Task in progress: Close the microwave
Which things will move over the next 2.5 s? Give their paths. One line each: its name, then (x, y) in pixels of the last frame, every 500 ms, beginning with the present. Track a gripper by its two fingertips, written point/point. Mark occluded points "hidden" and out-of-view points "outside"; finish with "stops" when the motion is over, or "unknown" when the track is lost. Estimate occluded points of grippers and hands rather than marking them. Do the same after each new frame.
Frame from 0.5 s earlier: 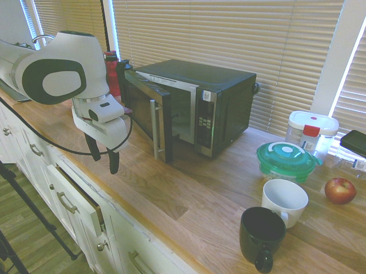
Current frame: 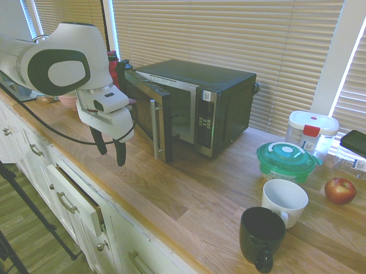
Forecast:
black microwave door: (146, 114) (146, 114) (146, 114) (154, 111) (161, 109) (162, 109)
gripper: (122, 162)/(106, 152) (135, 136)/(118, 130) (147, 121)/(129, 117) (172, 108)/(153, 106) (185, 104)/(167, 100) (185, 108)/(167, 105)

